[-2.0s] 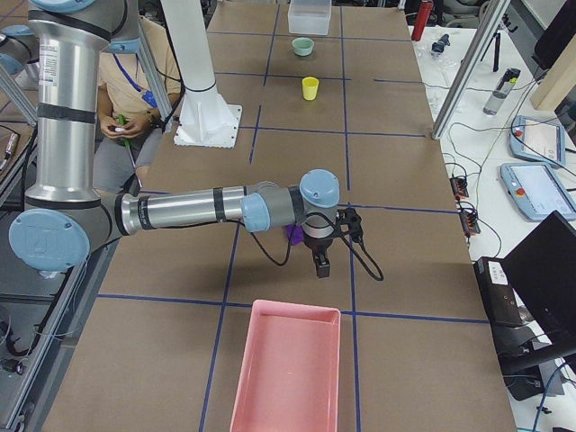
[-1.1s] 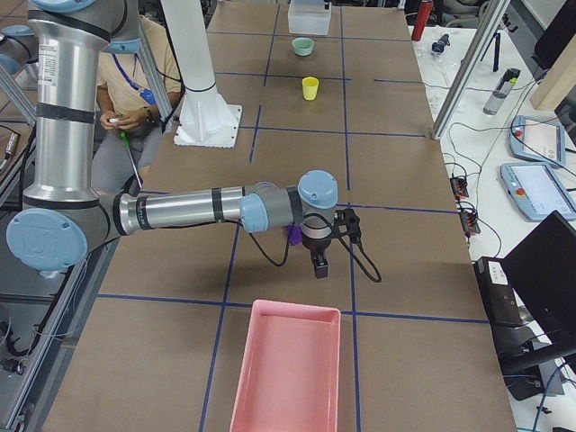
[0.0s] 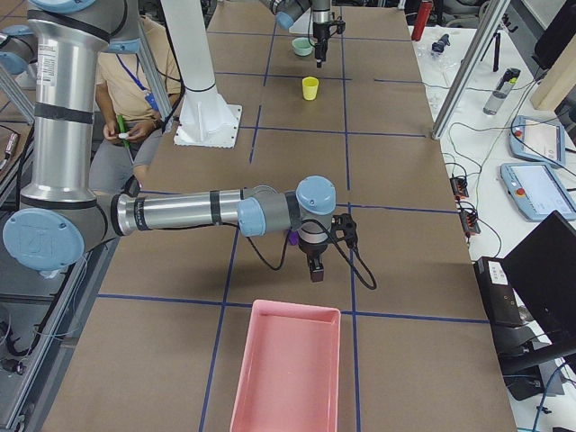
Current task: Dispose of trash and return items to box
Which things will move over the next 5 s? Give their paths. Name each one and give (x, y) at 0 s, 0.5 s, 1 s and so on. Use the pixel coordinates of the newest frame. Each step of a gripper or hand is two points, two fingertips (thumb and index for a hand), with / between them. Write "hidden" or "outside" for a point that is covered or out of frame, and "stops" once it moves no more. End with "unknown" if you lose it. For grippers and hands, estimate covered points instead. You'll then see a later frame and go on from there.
yellow cup: (310, 88) (310, 88) (311, 85) (315, 76) (320, 66) (321, 41) (322, 16) (321, 4) (319, 10) (319, 19) (320, 23)
hand on the left: (117, 133)/(118, 139) outside outside outside outside outside outside (118, 128)/(118, 135) (118, 127)/(117, 133) (122, 121)/(119, 127) outside
robot's left gripper: (322, 65)/(317, 70) (316, 72)/(312, 78) (310, 82)/(306, 89) (307, 87)/(306, 89) (318, 66)/(318, 67) (327, 32)/(326, 32) (326, 1)/(325, 1) (319, 2)/(319, 2) (317, 14)/(317, 14) (317, 18)/(316, 19) (323, 9)/(319, 13)

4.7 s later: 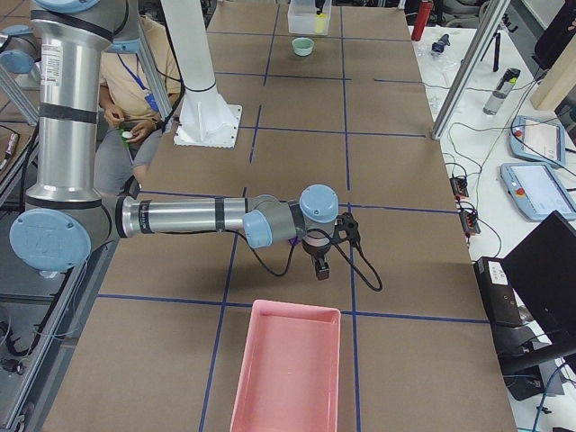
purple cloth: (308, 230) (308, 230) (308, 230) (308, 230) (309, 227) (313, 228) (322, 244) (319, 291) (298, 347) (290, 363) (284, 374)
hand on the right: (131, 133)/(126, 140) (125, 130)/(122, 137) (120, 126)/(118, 133) (115, 123)/(114, 130) outside (129, 125)/(127, 132) (126, 123)/(124, 130) (122, 121)/(120, 127) stops
robot's left gripper: (318, 17)/(316, 19) outside/(322, 1) outside outside/(324, 6) (329, 2)/(323, 9) (327, 4)/(322, 11) (325, 10)/(319, 17) (322, 19)/(316, 27) (316, 26)/(309, 33) (310, 34)/(303, 40) (309, 39)/(301, 45)
robot's right gripper: (312, 246)/(320, 274) (312, 245)/(320, 272) (310, 240)/(319, 267) (306, 212)/(310, 237) (311, 205)/(311, 226) (317, 217)/(317, 227) (332, 223)/(332, 225) (329, 277)/(329, 280) (297, 341)/(298, 346) (306, 315)/(312, 342) (326, 232)/(330, 261)

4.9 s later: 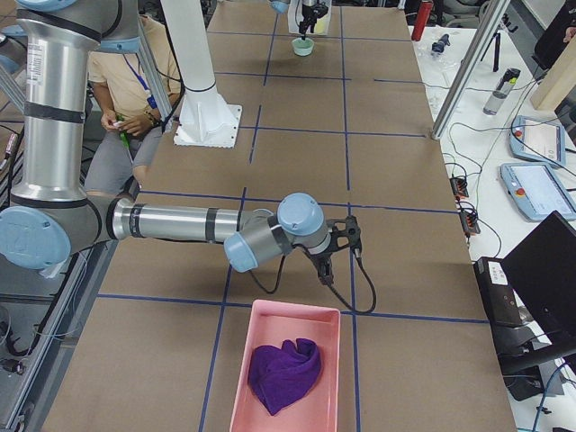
light green bowl: (302, 46) (302, 46) (305, 39) (313, 17) (314, 1) (316, 1) (317, 5) stops
robot's left gripper: (309, 37)/(301, 44) (307, 44)/(301, 49) (306, 46)/(306, 46) (317, 14)/(317, 14) outside outside outside outside outside/(334, 1) (330, 12)/(326, 19) (328, 16)/(323, 22)
robot's right gripper: (325, 247)/(330, 278) (325, 218)/(328, 246) (324, 216)/(326, 243) (322, 215)/(324, 242) (321, 216)/(324, 243) (320, 218)/(322, 245) (319, 219)/(321, 246) (320, 216)/(322, 243) (323, 218)/(323, 244) (320, 228)/(322, 254) (319, 235)/(324, 264)

